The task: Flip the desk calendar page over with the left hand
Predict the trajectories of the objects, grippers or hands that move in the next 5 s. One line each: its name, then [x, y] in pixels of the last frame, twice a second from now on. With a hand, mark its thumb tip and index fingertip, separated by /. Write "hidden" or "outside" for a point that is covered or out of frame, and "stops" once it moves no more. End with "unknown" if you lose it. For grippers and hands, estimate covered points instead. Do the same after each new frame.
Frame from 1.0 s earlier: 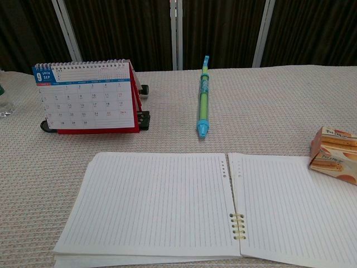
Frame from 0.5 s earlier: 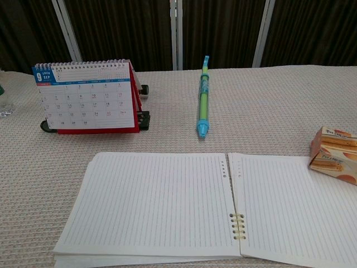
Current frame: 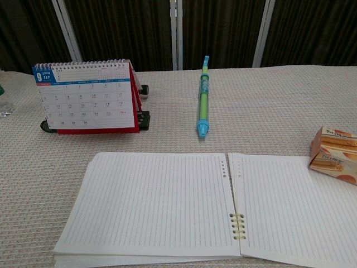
red spiral desk calendar: [89, 97] [89, 97] [89, 97] [89, 97] [89, 97] [89, 97] [89, 97] [94, 96] [104, 94] [109, 94] [110, 95]
white September calendar page: [86, 96] [86, 96] [86, 96] [86, 96] [87, 94] [85, 95] [87, 95] [92, 93] [102, 90] [108, 82] [106, 51]
black metal hole punch: [97, 114] [97, 114] [97, 114] [97, 114] [97, 114] [97, 114] [97, 114] [100, 114] [108, 113] [113, 112] [114, 112]
left robot hand: outside [0, 144]/[11, 95] [25, 151]/[35, 107] [37, 160]/[46, 121] [49, 154]/[57, 117] [29, 157]/[41, 119] [36, 160]/[47, 118] [57, 155]/[67, 117] [76, 144]/[86, 112] [91, 135]/[102, 103] [98, 103]/[110, 69]

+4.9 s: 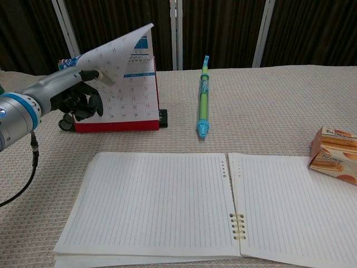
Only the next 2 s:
white September calendar page: [107, 58] [102, 23] [109, 39] hidden hidden
left robot hand: [101, 115]/[113, 84] [87, 54]/[100, 11] [91, 102]/[105, 47] [93, 103]/[107, 51] [85, 80]/[94, 16]

